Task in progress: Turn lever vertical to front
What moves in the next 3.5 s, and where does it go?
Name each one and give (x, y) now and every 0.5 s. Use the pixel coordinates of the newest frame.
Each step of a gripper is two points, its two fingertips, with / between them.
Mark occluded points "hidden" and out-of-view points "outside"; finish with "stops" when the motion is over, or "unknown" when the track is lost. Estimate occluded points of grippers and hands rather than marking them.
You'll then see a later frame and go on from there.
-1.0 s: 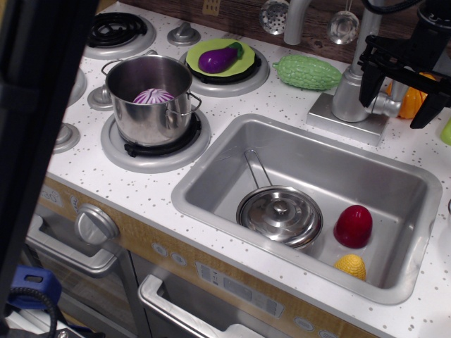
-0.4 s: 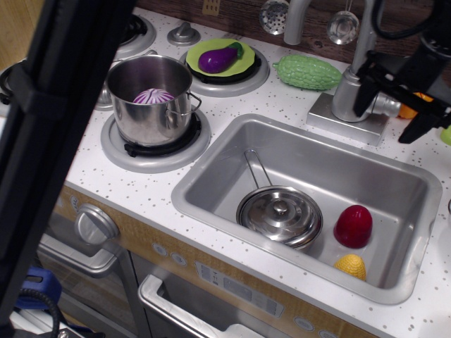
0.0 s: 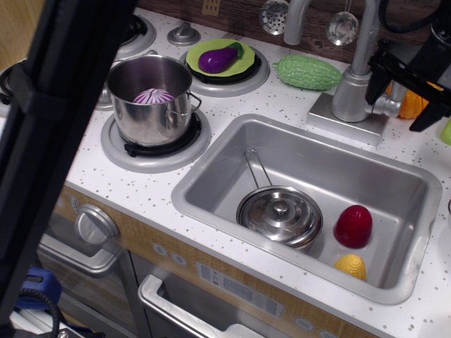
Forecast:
grey faucet lever: (397, 90) (397, 90) (397, 90) (396, 91) (396, 93) (393, 98) (384, 118) (383, 120)
black robot gripper: (370, 104)/(414, 130) (376, 69)/(421, 94) (384, 67)/(428, 91) (388, 69)/(423, 86) (392, 71)/(418, 82) (393, 83)/(411, 87) (388, 132)/(396, 134) (395, 148)/(404, 150)

